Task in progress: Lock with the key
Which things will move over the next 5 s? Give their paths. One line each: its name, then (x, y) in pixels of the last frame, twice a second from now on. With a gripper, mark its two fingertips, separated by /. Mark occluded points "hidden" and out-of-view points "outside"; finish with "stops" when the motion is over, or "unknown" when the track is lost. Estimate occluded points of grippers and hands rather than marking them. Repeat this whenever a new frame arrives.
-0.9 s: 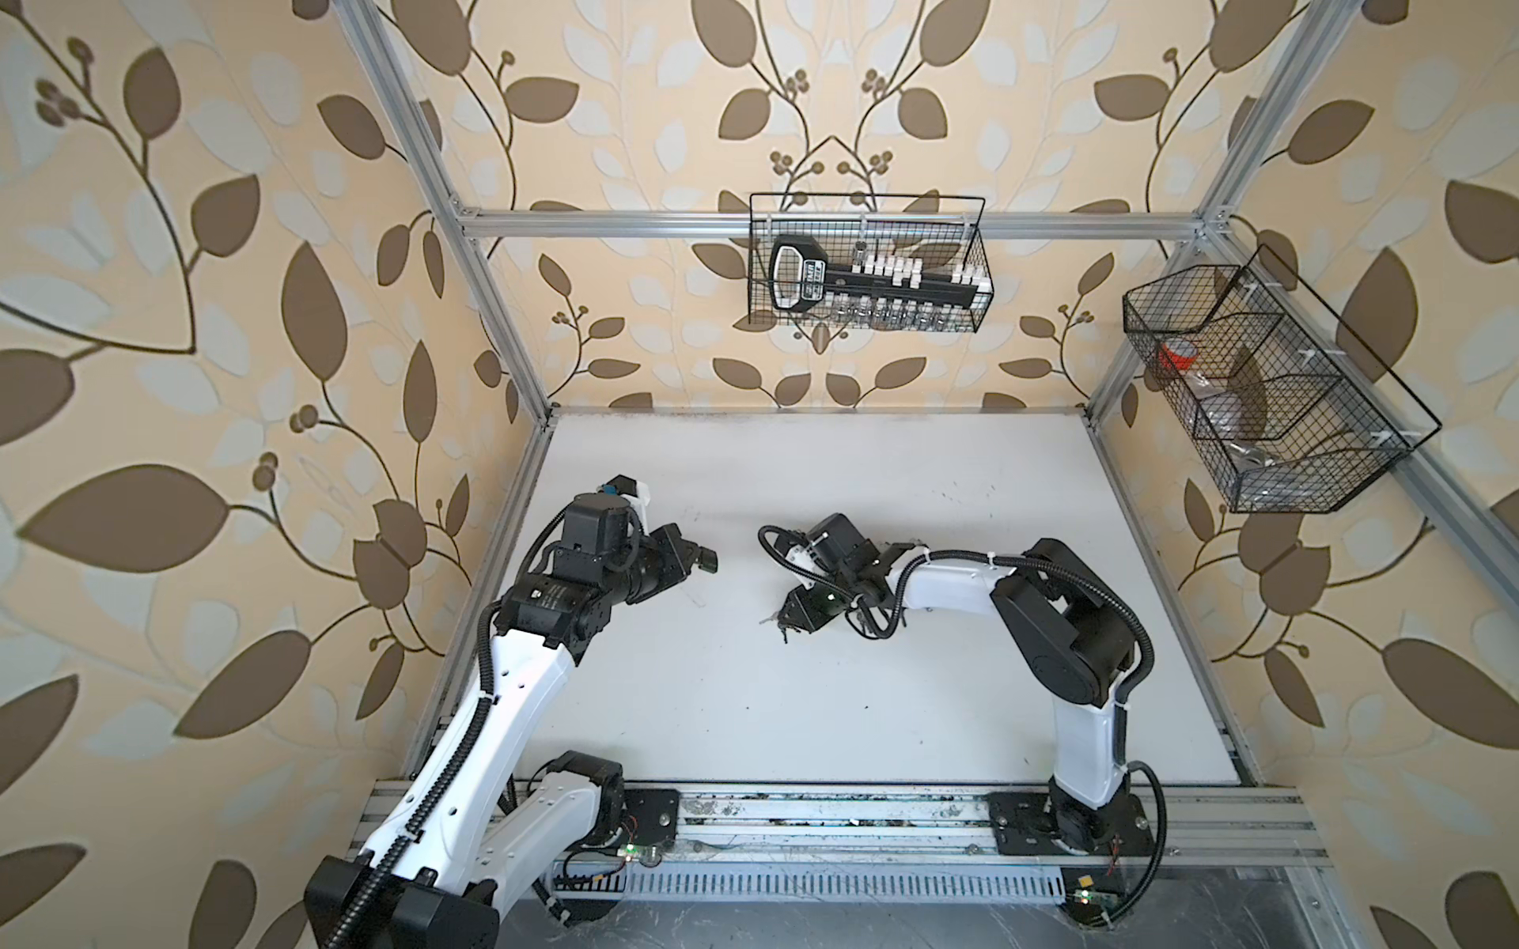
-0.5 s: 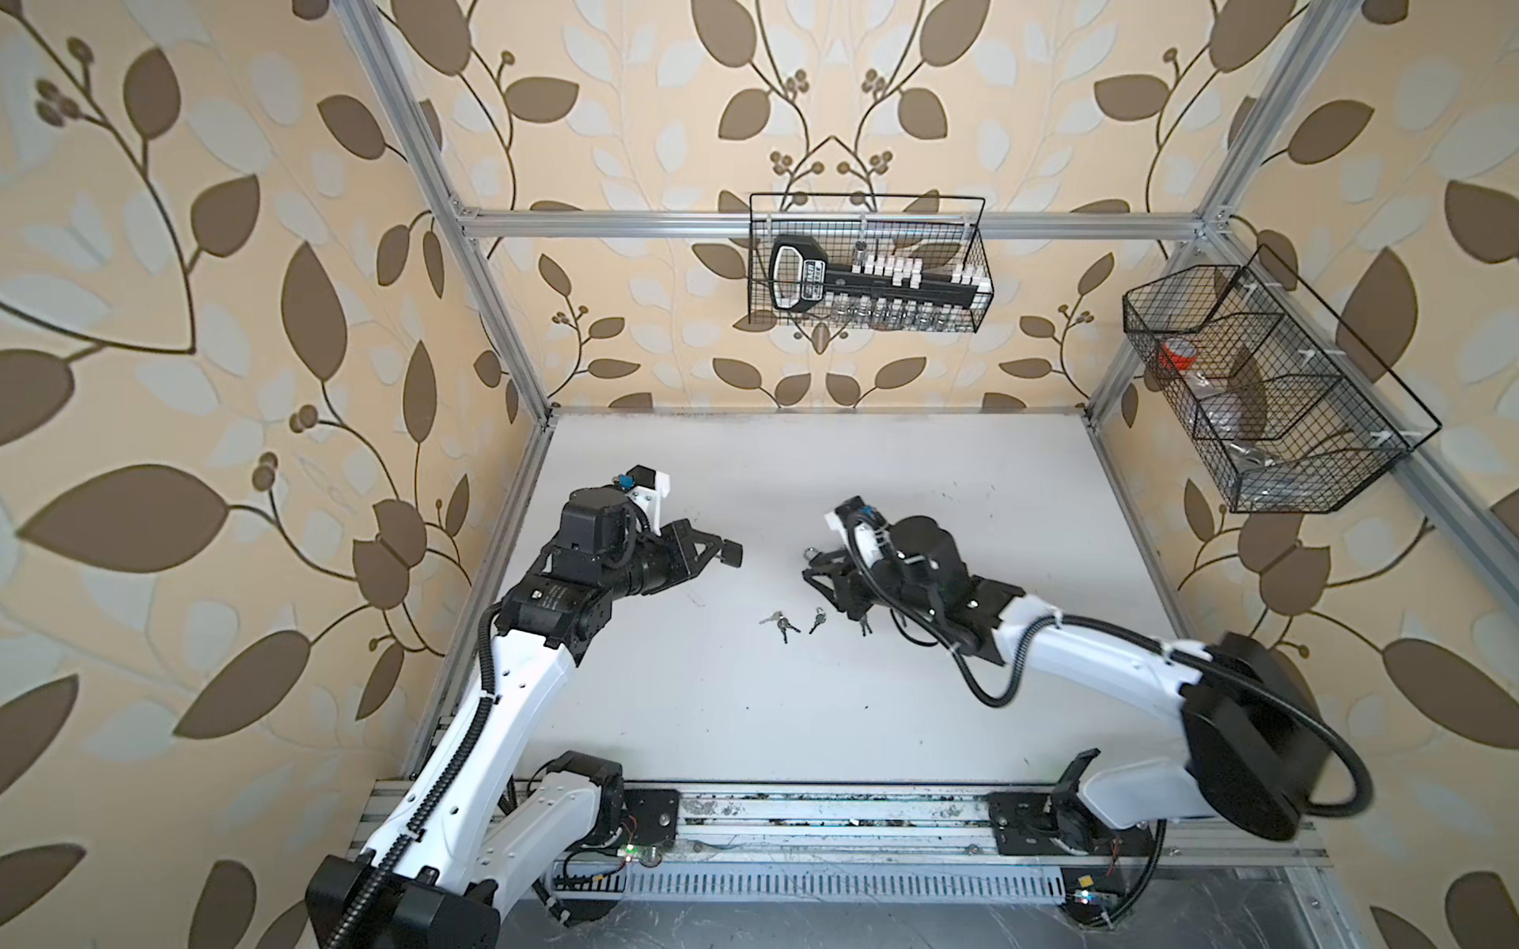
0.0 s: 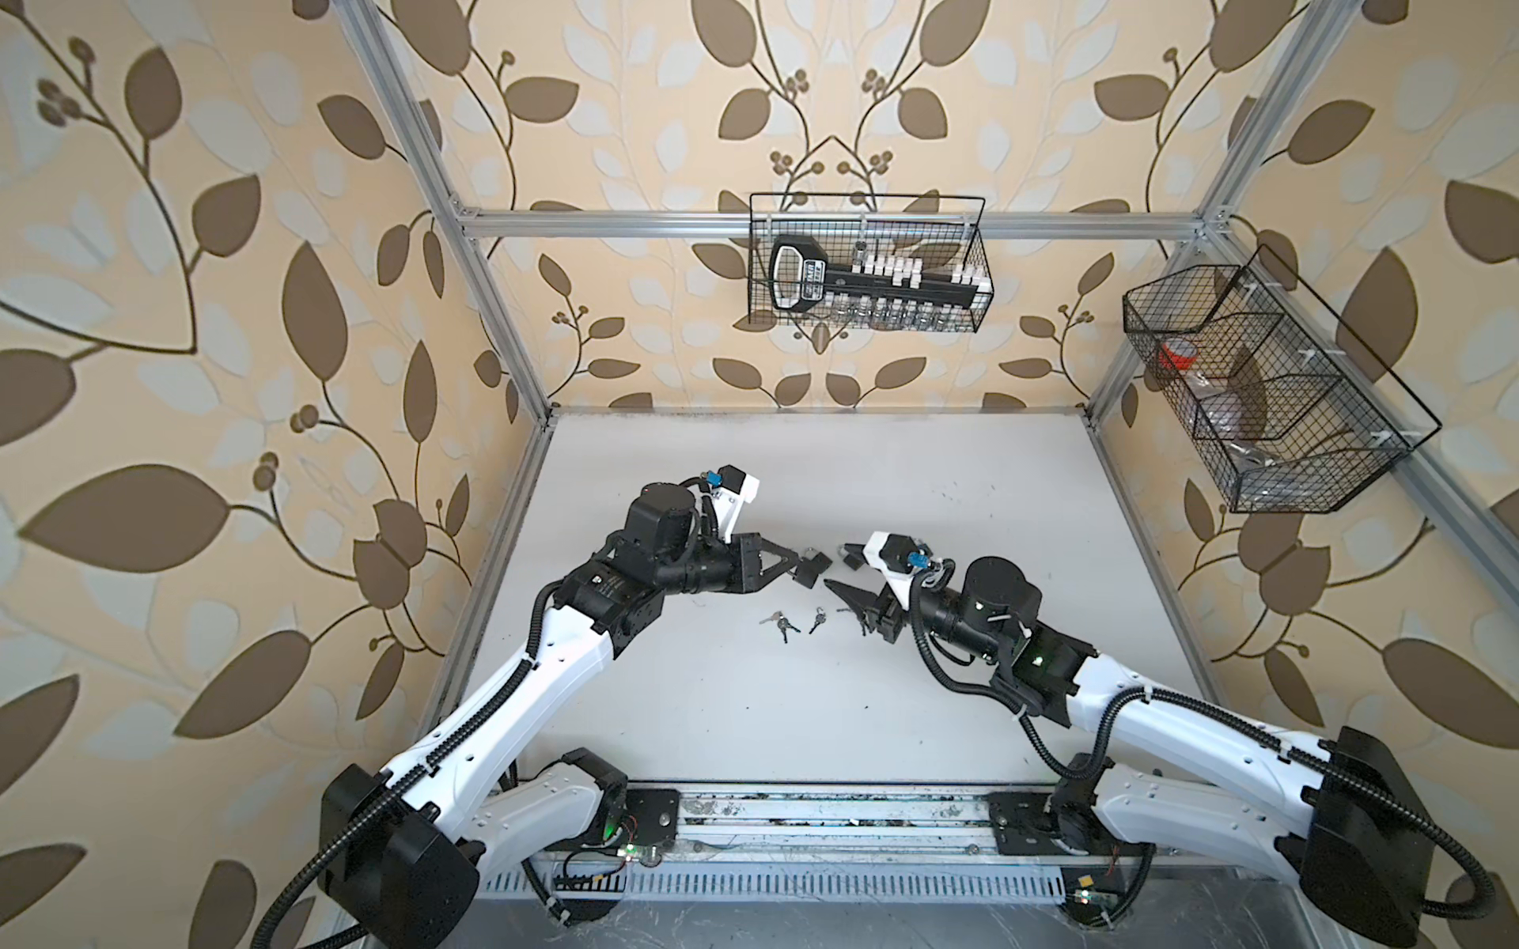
black padlock: (809, 567) (809, 567) (809, 568) (807, 569) (798, 567) (789, 565) stops
left gripper: (795, 562)/(797, 555) (800, 560)/(802, 553) (801, 560)/(804, 553) (790, 561)/(794, 552) (747, 565)/(753, 547) (703, 568)/(711, 542) (688, 569)/(698, 541) (688, 569)/(698, 541) (688, 564)/(698, 532) (688, 565)/(689, 525) (686, 575)/(678, 531)
right gripper: (824, 581)/(843, 555) (797, 593)/(816, 562) (797, 586)/(811, 566) (795, 580)/(805, 568) (787, 574)/(798, 564) (779, 569)/(790, 559) (774, 566)/(787, 556) (772, 565)/(786, 554) (778, 544)/(792, 532) (841, 543)/(845, 516) (920, 566)/(915, 521)

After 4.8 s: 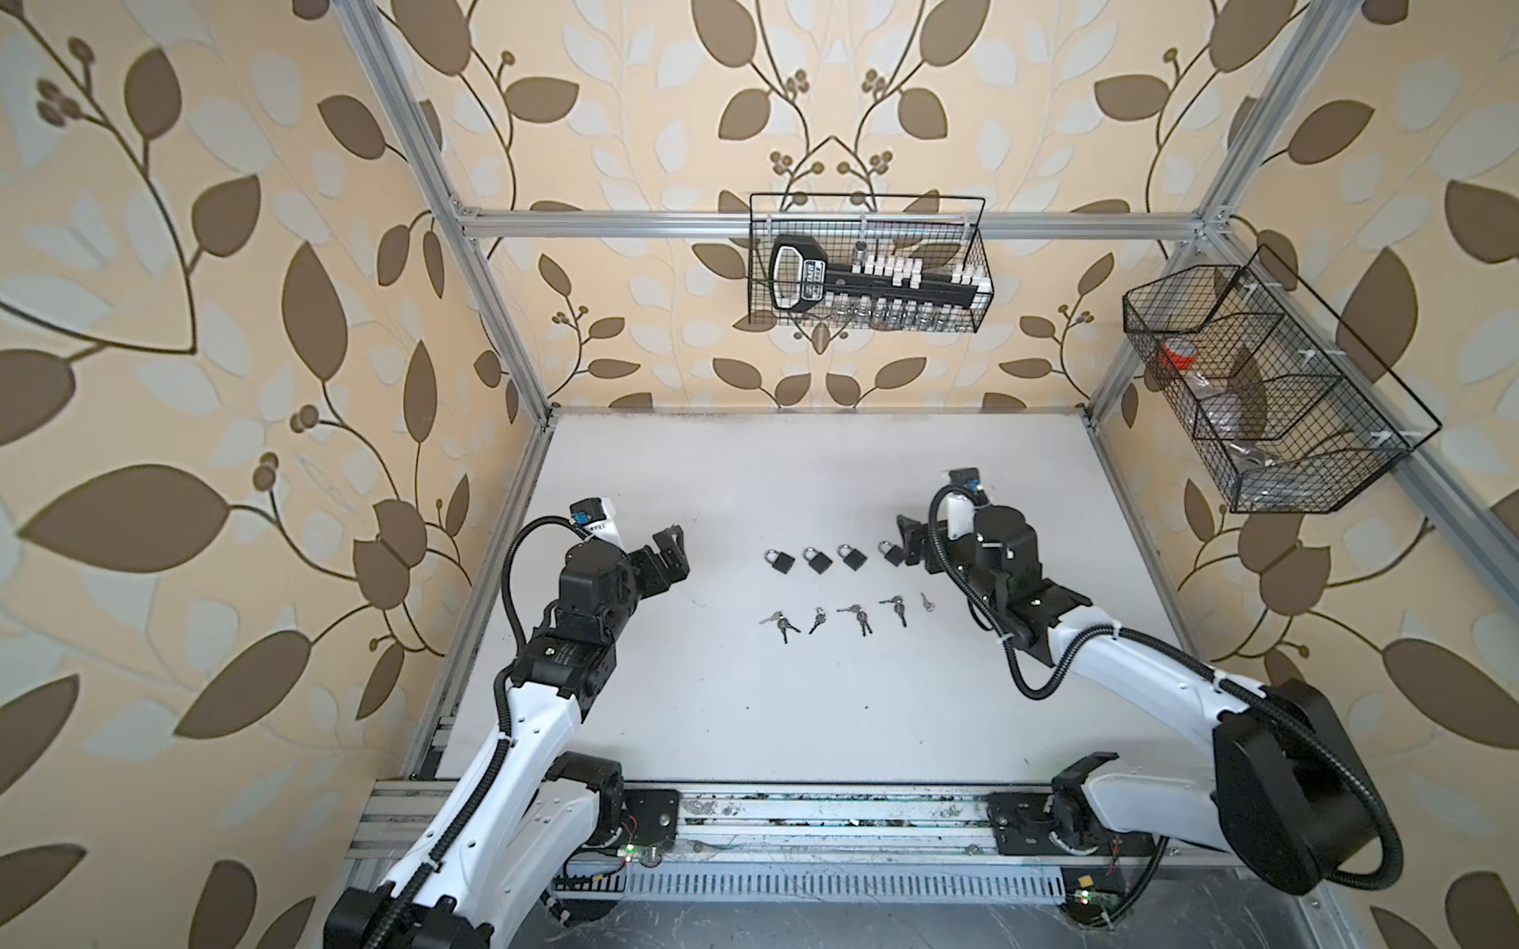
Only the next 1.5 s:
right gripper: (907, 562)/(900, 517) (935, 571)/(932, 526) (964, 579)/(964, 534) (987, 586)/(990, 541)

